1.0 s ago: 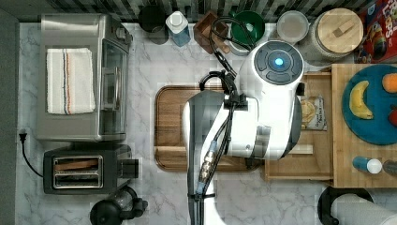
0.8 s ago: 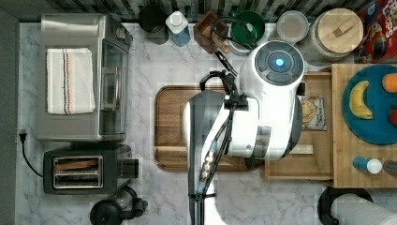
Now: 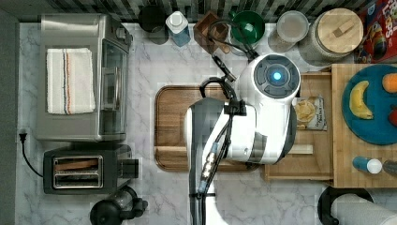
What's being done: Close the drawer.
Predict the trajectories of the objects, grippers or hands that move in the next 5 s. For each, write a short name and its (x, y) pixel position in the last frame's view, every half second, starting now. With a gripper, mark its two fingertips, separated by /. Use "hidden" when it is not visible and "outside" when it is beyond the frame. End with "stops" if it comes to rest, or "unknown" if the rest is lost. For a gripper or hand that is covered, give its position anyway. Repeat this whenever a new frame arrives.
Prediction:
wooden drawer with black handle: (298, 126) (298, 126) (298, 126) (298, 126) (298, 126) (298, 126) (300, 126) (314, 126) (327, 126) (341, 126) (355, 126)
bag of potato chips: (299, 114) (299, 114) (299, 114) (299, 114) (299, 114) (299, 114) (301, 114) (315, 114) (328, 114) hidden hidden
pale rectangular stick: (295, 149) (295, 149) (295, 149) (295, 149) (295, 149) (295, 149) (298, 149) (312, 149) (324, 149) hidden hidden
gripper: (244, 108)/(232, 96) (241, 124)/(214, 111) (224, 125)/(199, 120) (213, 116)/(205, 115) (216, 125)/(211, 126) (227, 137)/(222, 137) (245, 130)/(240, 130) (261, 130)/(256, 130) (271, 128)/(267, 128) (291, 128)/(286, 128) (307, 126)/(302, 126)

